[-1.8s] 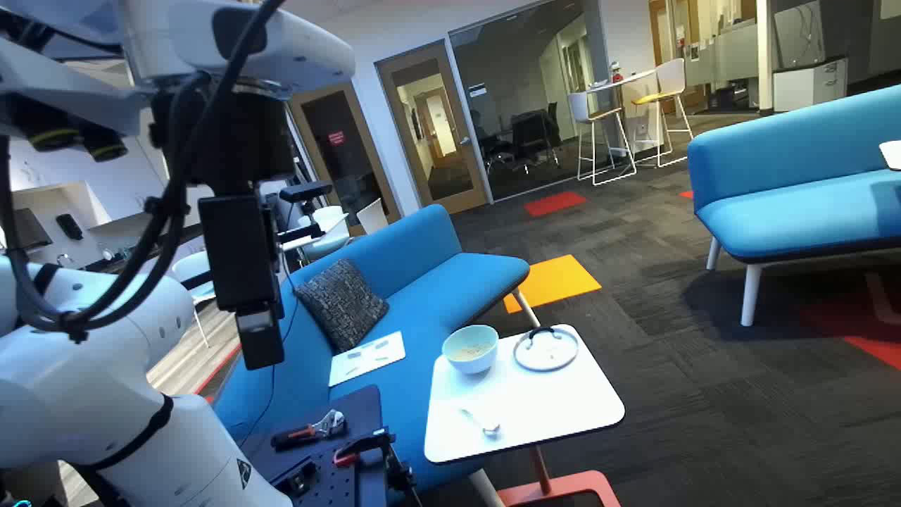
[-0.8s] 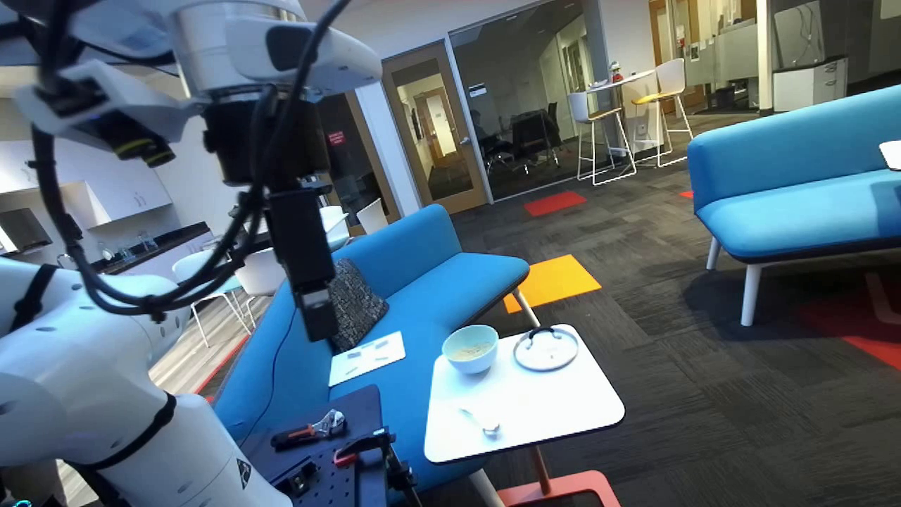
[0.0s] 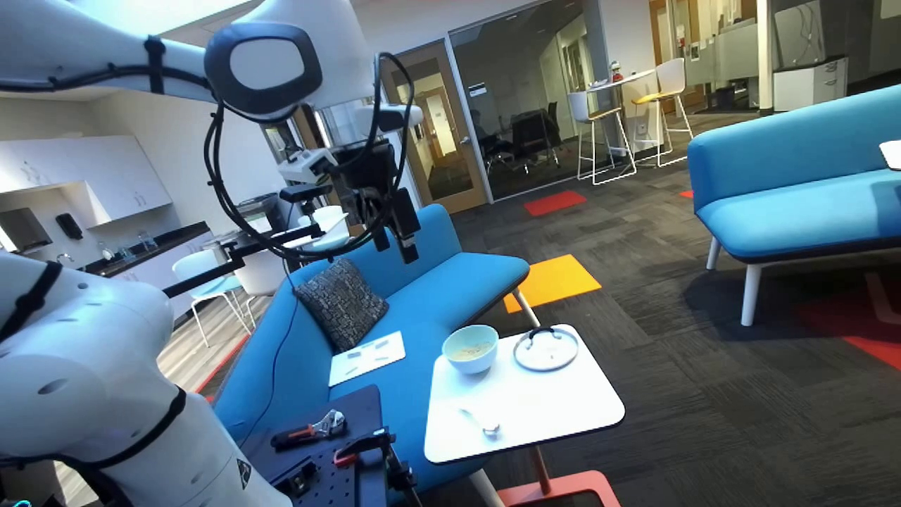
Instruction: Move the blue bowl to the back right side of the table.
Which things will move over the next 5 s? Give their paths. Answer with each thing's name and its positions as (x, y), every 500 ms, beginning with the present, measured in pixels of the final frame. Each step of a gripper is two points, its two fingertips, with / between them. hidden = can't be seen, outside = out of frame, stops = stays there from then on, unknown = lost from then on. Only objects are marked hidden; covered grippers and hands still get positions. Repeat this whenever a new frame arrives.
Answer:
gripper: (413, 261)/(386, 250) (418, 256)/(395, 248) (435, 265)/(415, 247) (474, 293)/(459, 271) (485, 322)/(473, 299) (497, 332)/(484, 311) (501, 342)/(487, 321) (498, 349)/(485, 328) (492, 359)/(477, 340) (503, 365)/(487, 346) (500, 365)/(490, 352)

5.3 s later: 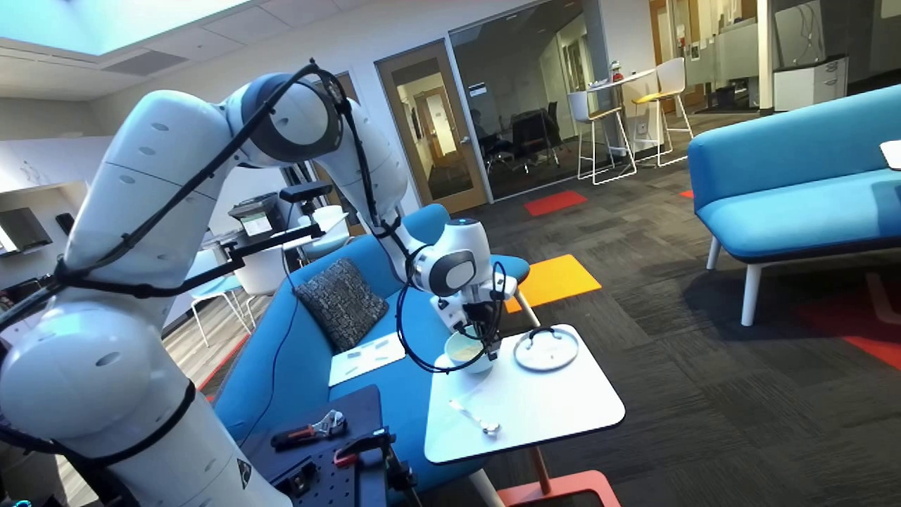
light blue bowl: (472, 349) (478, 344) (482, 350) (486, 356) (492, 361) (503, 365) (520, 366) (538, 368) (551, 369) (557, 372) (560, 375)
gripper: (495, 358)/(491, 353) (492, 353)/(491, 352) (490, 354)/(489, 352) (493, 360)/(492, 359) (500, 372)/(499, 371) (510, 380)/(509, 378) (521, 385)/(520, 383) (534, 390)/(534, 388) (547, 392)/(547, 390) (555, 398)/(555, 396) (557, 397)/(557, 392)

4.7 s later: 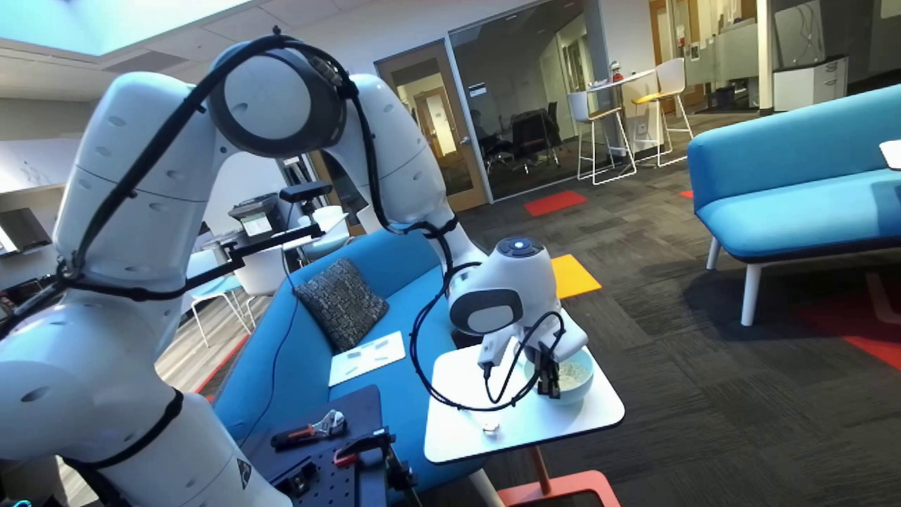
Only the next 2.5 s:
gripper: (556, 398)/(556, 396) (555, 400)/(556, 385) (544, 405)/(546, 373) (530, 384)/(525, 354) (510, 364)/(499, 337) (495, 363)/(482, 336)

